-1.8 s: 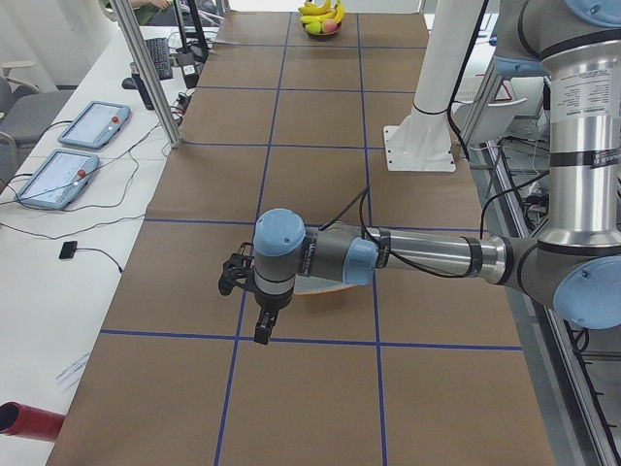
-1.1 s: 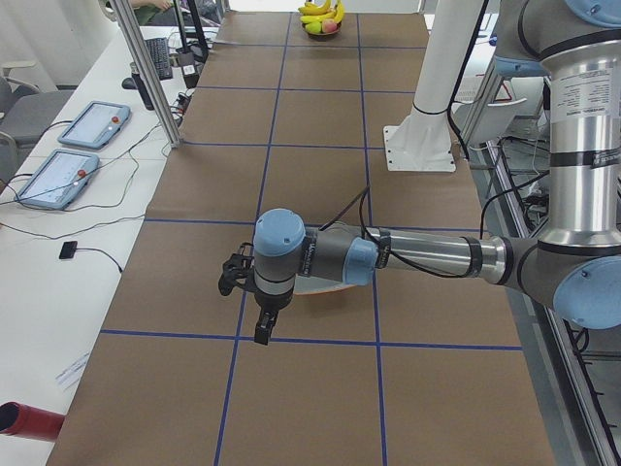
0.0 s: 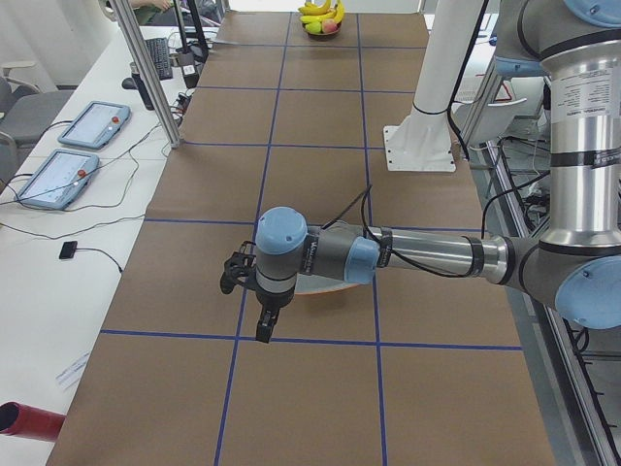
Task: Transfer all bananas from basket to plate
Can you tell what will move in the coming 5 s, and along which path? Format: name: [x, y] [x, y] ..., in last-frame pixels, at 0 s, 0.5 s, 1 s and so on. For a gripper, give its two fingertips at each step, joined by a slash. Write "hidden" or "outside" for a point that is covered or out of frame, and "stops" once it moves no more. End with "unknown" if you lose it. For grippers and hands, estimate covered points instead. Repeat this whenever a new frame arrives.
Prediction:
robot's left gripper: [265, 337]/[277, 303] [263, 335]/[276, 302] [264, 335]/[276, 302] [263, 334]/[275, 300] [261, 331]/[273, 297] [260, 330]/[273, 296] [259, 330]/[272, 297] [259, 329]/[271, 296] [255, 326]/[269, 294] stops
robot's right gripper: [307, 0]/outside [311, 4]/outside [309, 6]/outside [312, 7]/outside [316, 3]/outside [319, 5]/outside [322, 6]/outside [326, 8]/[324, 1] [328, 9]/[326, 2] [329, 11]/[327, 4] [329, 13]/[327, 7]

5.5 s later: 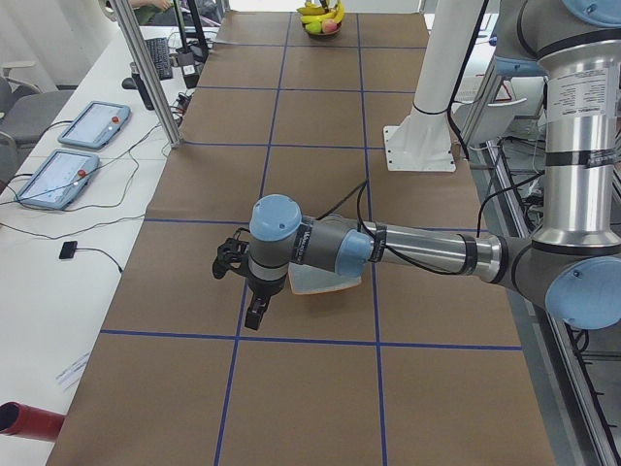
yellow banana: [314, 10] hidden hidden hidden [258, 12] [268, 40] [277, 67] [286, 89] [294, 93] [302, 97] [310, 101]
robot's left gripper: [255, 325]/[269, 292] [256, 326]/[269, 293] [255, 326]/[268, 294] [253, 326]/[265, 293] [241, 312]/[253, 280] [224, 274]/[235, 245] [225, 231]/[233, 204] [242, 193]/[244, 166] [264, 158]/[265, 132] [273, 126]/[277, 101] [278, 118]/[283, 93]
robot's right gripper: [329, 12]/[327, 9] [324, 3]/outside outside outside [272, 24]/[271, 19] [274, 65]/[274, 60] [288, 89]/[289, 86] [305, 103]/[305, 101] [315, 110]/[314, 108] [318, 111]/[317, 110] [323, 111]/[322, 110]

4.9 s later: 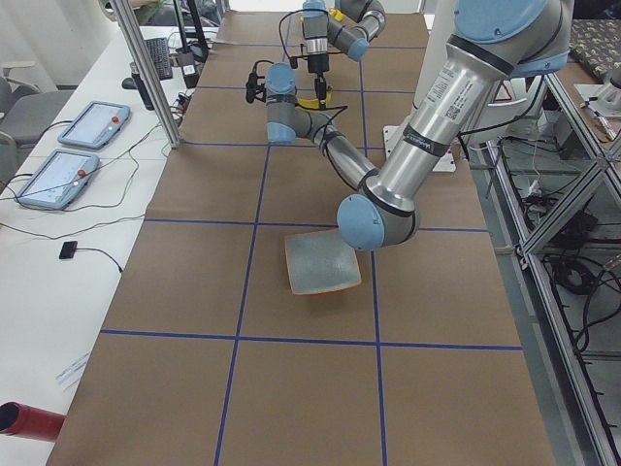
yellow banana: [310, 101] [311, 101] [312, 102] [312, 102] [312, 102] [312, 101] [312, 100] [310, 104] [308, 110] [300, 128] [292, 152]
robot's left gripper: [277, 118]/[282, 93] [284, 118]/[289, 94] [288, 117]/[293, 93] [292, 116]/[297, 93] [297, 114]/[301, 97] [300, 110]/[302, 100] [301, 109]/[303, 99] [302, 111]/[303, 100] [300, 119]/[301, 109] [295, 126]/[296, 116] [283, 161]/[283, 151]
robot's right gripper: [323, 111]/[322, 110] [326, 111]/[325, 110] [326, 111]/[325, 110] [327, 112]/[326, 111] [327, 111]/[326, 111] [327, 112]/[325, 111] [325, 112]/[324, 111] [325, 108]/[323, 107] [325, 94]/[324, 95] [312, 76]/[312, 77] [289, 55]/[293, 56]

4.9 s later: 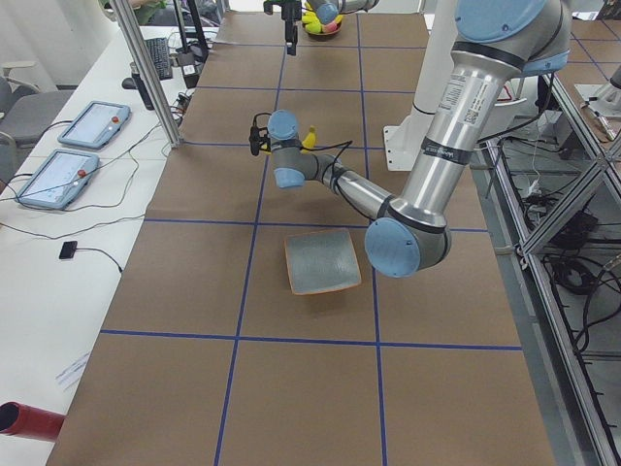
yellow banana: [291, 146] [299, 198] [307, 229] [315, 244] [323, 259] stops
robot's left gripper: [285, 156]/[285, 145] [285, 205]/[285, 194] [309, 251]/[310, 239] [316, 261]/[316, 249] [315, 268]/[318, 239] [304, 267]/[307, 238] [283, 268]/[288, 238] [272, 261]/[277, 232] stops
robot's right gripper: [291, 57]/[294, 58] [282, 57]/[285, 54] [281, 62]/[283, 57] [279, 60]/[281, 55] [275, 57]/[276, 51] [276, 42]/[274, 34] [286, 19]/[282, 9] [297, 6]/outside [311, 8]/outside [306, 9]/outside [304, 15]/[304, 4]

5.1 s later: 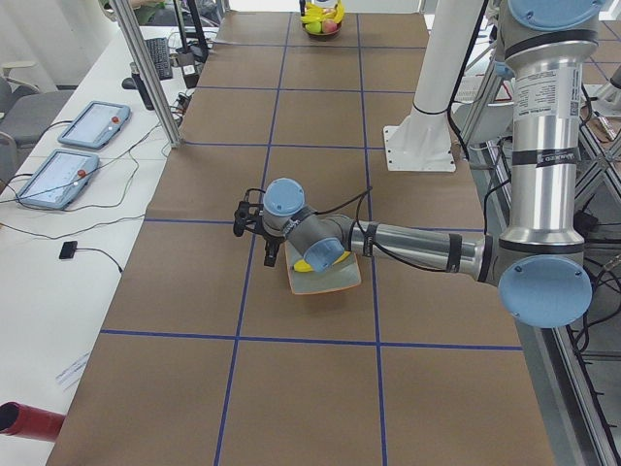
curved yellow banana: [318, 17] [318, 17] [318, 17] [318, 17] [318, 17] [319, 16] [320, 15] [317, 12] [303, 7] [290, 2] [286, 35]
robot's left gripper: [269, 259]/[275, 230] [269, 259]/[275, 230] [268, 257]/[274, 228] [268, 256]/[274, 228] [268, 256]/[274, 227] [268, 256]/[274, 227] [268, 256]/[275, 227] [269, 255]/[275, 227] [269, 256]/[275, 228] [264, 254]/[270, 226] [248, 226]/[251, 198]
robot's right gripper: [304, 16]/[303, 5] [305, 21]/[304, 9] [308, 23]/[307, 11] [309, 26]/[307, 14] [310, 26]/[309, 16] [310, 26]/[309, 17] [308, 24]/[307, 19] [306, 17]/[305, 11] outside [274, 5]/[274, 0] [266, 36]/[267, 33]

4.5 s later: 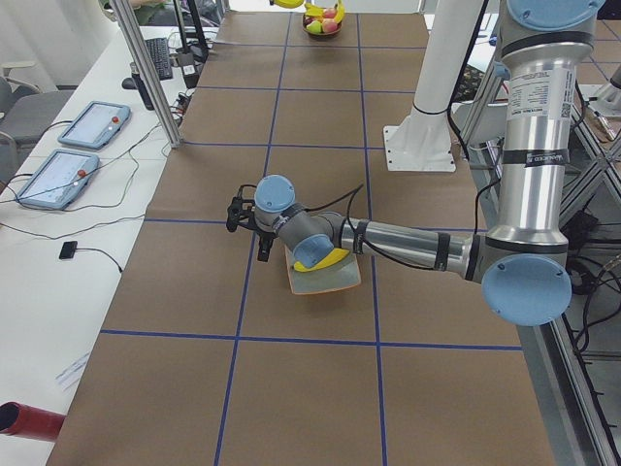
curved yellow banana: [289, 2] [286, 36] [291, 62] [298, 85] [308, 96] [313, 96] [317, 95] [319, 93] [320, 92] [320, 92] [315, 100]
robot's left gripper: [264, 254]/[270, 226] [247, 225]/[250, 197] [253, 178]/[252, 151] [267, 140]/[261, 115] [286, 118]/[280, 92] [299, 110]/[296, 85] [312, 109]/[313, 84] [318, 107]/[319, 83] [321, 104]/[322, 85] [322, 99]/[322, 89] [321, 102]/[322, 92]
robot's right gripper: [274, 5]/[273, 1] [266, 38]/[267, 34] [270, 70]/[273, 67] [277, 83]/[281, 82] [284, 93]/[289, 91] [288, 94]/[292, 93] [291, 92]/[295, 91] [293, 91]/[297, 90] [293, 91]/[297, 90] [293, 90]/[298, 88] [290, 82]/[299, 81]

